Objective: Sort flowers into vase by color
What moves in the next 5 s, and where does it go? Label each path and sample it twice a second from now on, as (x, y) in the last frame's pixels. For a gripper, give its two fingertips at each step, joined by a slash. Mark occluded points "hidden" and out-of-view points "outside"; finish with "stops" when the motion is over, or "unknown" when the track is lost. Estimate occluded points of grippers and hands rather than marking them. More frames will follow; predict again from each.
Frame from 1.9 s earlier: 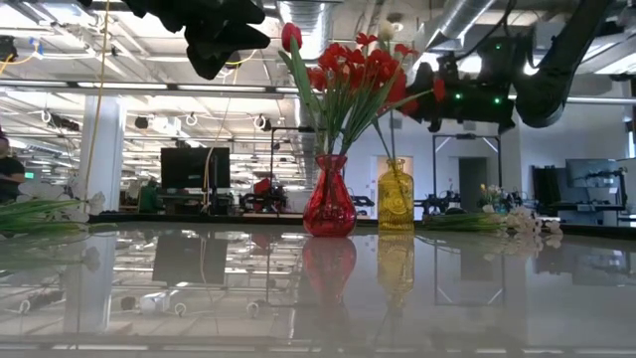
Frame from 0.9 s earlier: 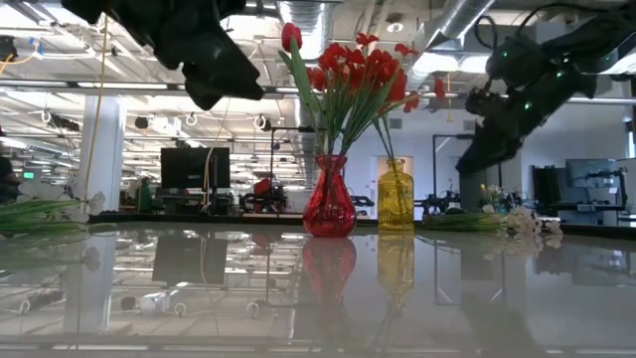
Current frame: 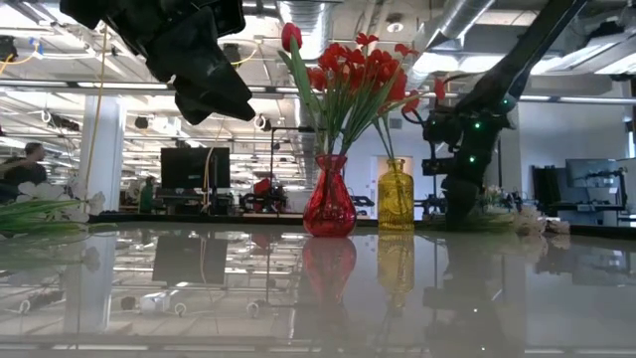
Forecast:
pinkish white flower bunch: (501, 223) (507, 172) (527, 125) (547, 79) (552, 119) (544, 136) (535, 141) (539, 137) (547, 131) (519, 151) (502, 161)
robot's left gripper: (252, 114)/(249, 99) (253, 114)/(251, 99) (244, 98)/(238, 78) (295, 122)/(294, 93) (384, 139)/(387, 92) (478, 178)/(490, 129) (480, 173)/(490, 125) (468, 204)/(482, 162) (469, 198)/(469, 197) (473, 206)/(483, 183) (472, 207)/(481, 189)
robot's right gripper: (456, 235)/(458, 233) (465, 169)/(466, 168) (444, 42)/(444, 42) (485, 12)/(483, 11) (550, 130)/(547, 127) (486, 148)/(483, 144) (514, 152)/(511, 149) (478, 148)/(475, 145) (471, 142)/(465, 136) (470, 141)/(468, 139) (481, 151)/(468, 139)

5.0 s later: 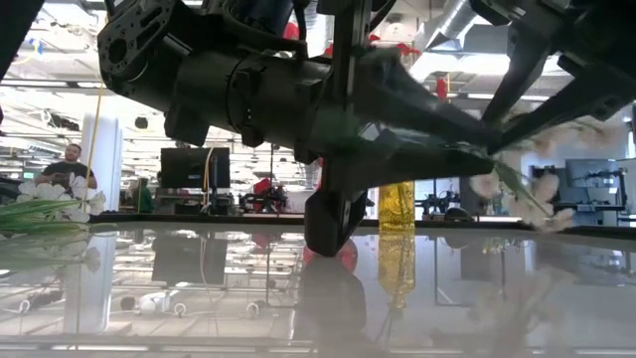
pinkish white flower bunch: (502, 161) (491, 128) (487, 55) (482, 32) (440, 29) (433, 22) (421, 32) (425, 30) (442, 30) (459, 30) (468, 32)
robot's left gripper: (472, 207)/(481, 189) (474, 199)/(474, 199) (524, 53)/(524, 53) outside outside (463, 6)/(463, 5) (447, 26)/(447, 26) (453, 15)/(453, 15) (451, 19)/(451, 19) (412, 41)/(426, 39) (309, 75)/(320, 72)
robot's right gripper: (481, 151)/(468, 139) (542, 121)/(503, 89) outside outside outside outside outside outside outside outside (467, 39)/(468, 39)

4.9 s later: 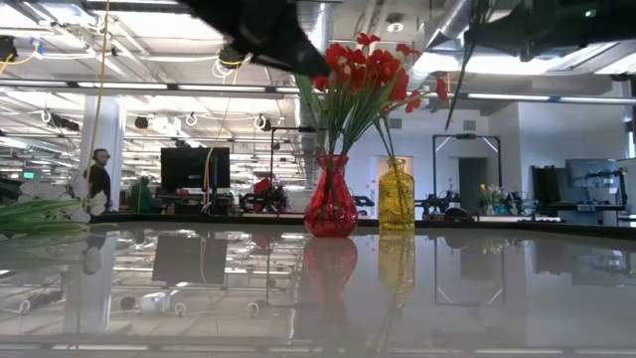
pinkish white flower bunch: (473, 30) (449, 42) (425, 68) (409, 93) (411, 109) (413, 117) stops
robot's left gripper: (321, 70)/(333, 70) (295, 80)/(307, 71) (294, 77)/(306, 64) (295, 77)/(306, 64) (295, 77)/(306, 63) (294, 82)/(306, 64) (253, 150)/(267, 123) (177, 174)/(200, 159) (41, 178)/(79, 177) outside/(23, 241) outside
robot's right gripper: (463, 36)/(463, 36) (437, 58)/(437, 59) (400, 94)/(401, 95) (394, 118)/(396, 120) (408, 127)/(412, 133) (438, 146)/(441, 154) (444, 137)/(438, 149) (462, 111)/(445, 128) (441, 95)/(424, 109) (442, 103)/(425, 116) (446, 107)/(429, 119)

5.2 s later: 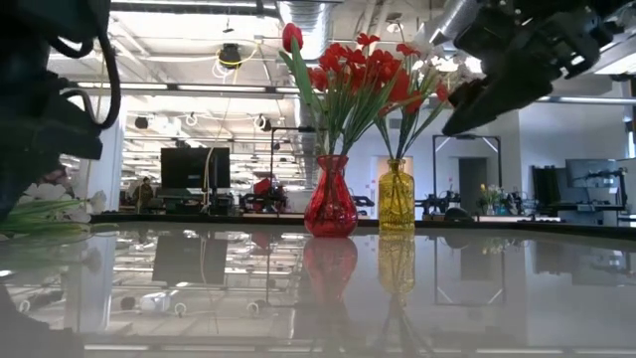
white flower bunch: (40, 211) (141, 201) (268, 121) (296, 38) (322, 15) (411, 20) (416, 24) (418, 25) (435, 25) (460, 38) (485, 52)
robot's left gripper: outside (82, 223)/(84, 223) (218, 163)/(218, 163) (290, 64)/(290, 64) outside outside (437, 3)/(438, 3) (432, 10)/(432, 10) (414, 24)/(423, 15) (336, 30)/(347, 19) (352, 19)/outside
robot's right gripper: (464, 120)/(443, 132) (506, 114)/(474, 132) (508, 97)/(474, 118) (502, 80)/(470, 104) (479, 7)/(442, 33) outside/(425, 23) outside outside outside (494, 51)/(494, 51) (473, 58)/(473, 59)

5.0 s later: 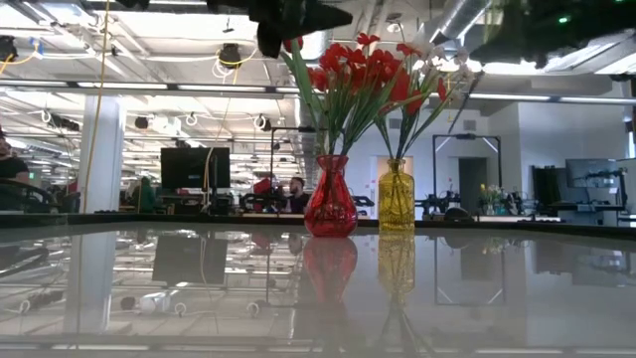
white flower bunch: (485, 52) (443, 80) (425, 92) (420, 93) (418, 93) (417, 106) (414, 111) stops
robot's left gripper: (352, 19)/outside outside (349, 29)/(356, 8) (348, 36)/(354, 17) (348, 39)/(355, 21) (348, 42)/(354, 24) (344, 52)/(350, 36) (345, 50)/(350, 32) (346, 48)/(350, 30) (310, 5)/outside (258, 46)/(253, 29)
robot's right gripper: (473, 58)/(473, 59) (428, 87)/(428, 88) (411, 97)/(411, 98) (405, 101)/(405, 102) (400, 97)/(400, 97) (390, 117)/(390, 117) (384, 137)/(384, 138) (404, 105)/(407, 115) (429, 77)/(433, 85) (472, 71)/(473, 88) (482, 84)/(475, 113)

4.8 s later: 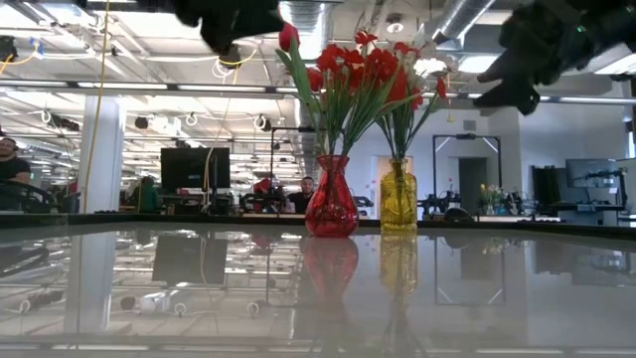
robot's left gripper: (287, 22)/(283, 3) (228, 61)/(226, 45) (194, 65)/(192, 48) (189, 74)/(188, 59) (191, 78)/(189, 63) (186, 79)/(184, 71) (151, 50)/(141, 41) (164, 122)/(160, 117) (159, 136)/(155, 132) stops
robot's right gripper: (477, 77)/(473, 101) (479, 97)/(473, 125) (485, 92)/(477, 120) (485, 105)/(478, 132) (485, 112)/(483, 119) (495, 99)/(495, 99) (507, 85)/(505, 88) stops

